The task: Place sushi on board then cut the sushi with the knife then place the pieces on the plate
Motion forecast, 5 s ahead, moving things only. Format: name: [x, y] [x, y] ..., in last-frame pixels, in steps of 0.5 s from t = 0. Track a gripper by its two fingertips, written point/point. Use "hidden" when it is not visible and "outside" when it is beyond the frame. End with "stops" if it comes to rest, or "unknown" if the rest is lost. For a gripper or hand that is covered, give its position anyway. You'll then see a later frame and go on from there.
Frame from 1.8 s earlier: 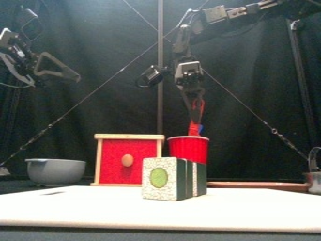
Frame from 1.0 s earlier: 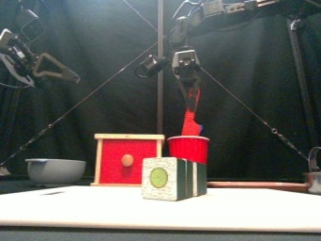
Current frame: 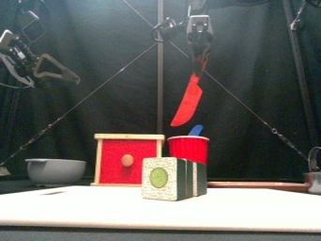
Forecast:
red plastic knife: [190, 97] [195, 89] [200, 83] [202, 80] [200, 80] [195, 88] [193, 96] [189, 105] [186, 111] [185, 115] [185, 119]
robot's left gripper: [71, 75]/[71, 75] [71, 64]/[70, 64] [79, 68]/[73, 57] [94, 80]/[84, 60] [105, 84]/[96, 68] [120, 85]/[109, 72] [131, 92]/[122, 78] [130, 96]/[121, 76] [131, 116]/[122, 100] [139, 123]/[133, 111] [138, 125]/[132, 114]
robot's right gripper: [194, 72]/[194, 73] [202, 54]/[202, 55] [215, 52]/[215, 54] [225, 50]/[225, 53] [237, 48]/[235, 53] [237, 56]/[235, 61] [234, 64]/[232, 69] [225, 78]/[224, 82] [220, 79]/[219, 83] [220, 81]/[219, 85] [220, 85]/[219, 89]

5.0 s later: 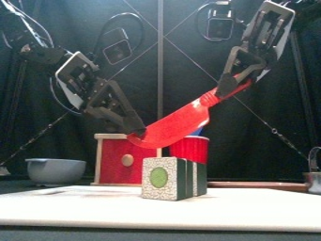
red plastic knife: [185, 119] [197, 122] [205, 124] [217, 127] [218, 130] [227, 126] [228, 117] [224, 110] [214, 107] [207, 107] [208, 111]
toy sushi roll: [174, 179] [174, 179] [174, 179] [174, 179] [175, 179] [186, 179] [198, 179] [203, 179] stops
robot's left gripper: [138, 125]/[132, 114] [122, 99]/[114, 83] [110, 85]/[89, 56] [125, 126]/[107, 103] [132, 147]/[120, 127] [149, 143]/[139, 124] [165, 144]/[159, 126] [149, 111]/[145, 91] [149, 109]/[146, 95] [155, 111]/[153, 98] [153, 118]/[152, 110]
robot's right gripper: [220, 85]/[219, 89] [225, 89]/[224, 92] [230, 93]/[229, 96] [241, 97]/[241, 100] [243, 98]/[242, 101] [250, 96]/[249, 98] [263, 92]/[262, 95] [255, 80]/[254, 84] [251, 78]/[249, 82] [241, 77]/[239, 80] [241, 78]/[239, 82]

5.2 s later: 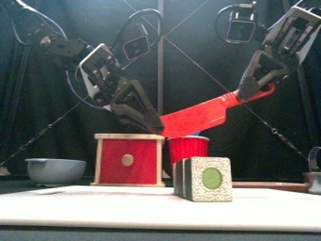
red plastic knife: [209, 114] [212, 125] [213, 138] [214, 143] [214, 149] [214, 156] [214, 168] [211, 173] [210, 161] [210, 134] [211, 133]
robot's left gripper: [153, 118]/[151, 111] [147, 118]/[144, 109] [146, 128]/[143, 120] [144, 134]/[142, 127] [144, 139]/[141, 132] [143, 143]/[141, 137] [141, 156]/[139, 150] [143, 157]/[141, 152] [146, 149]/[144, 145] [144, 117]/[141, 109] [138, 118]/[133, 107]
robot's right gripper: [244, 83]/[242, 87] [251, 103]/[249, 107] [251, 120]/[248, 122] [251, 124]/[249, 126] [250, 128]/[248, 131] [252, 141]/[250, 143] [252, 154]/[250, 156] [246, 159]/[245, 160] [241, 152]/[240, 153] [243, 125]/[242, 127] [252, 118]/[250, 121]

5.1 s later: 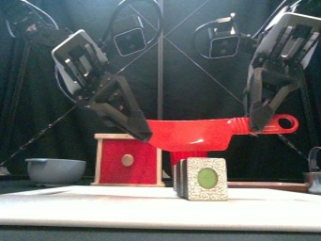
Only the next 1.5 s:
red plastic knife: [212, 133] [215, 144] [216, 147] [219, 149]
robot's left gripper: [137, 121]/[131, 111] [135, 134]/[130, 125] [137, 138]/[131, 129] [142, 136]/[136, 128]
robot's right gripper: [253, 120]/[251, 122] [255, 128]/[253, 131] [256, 132]/[254, 135] [255, 135]/[253, 137]

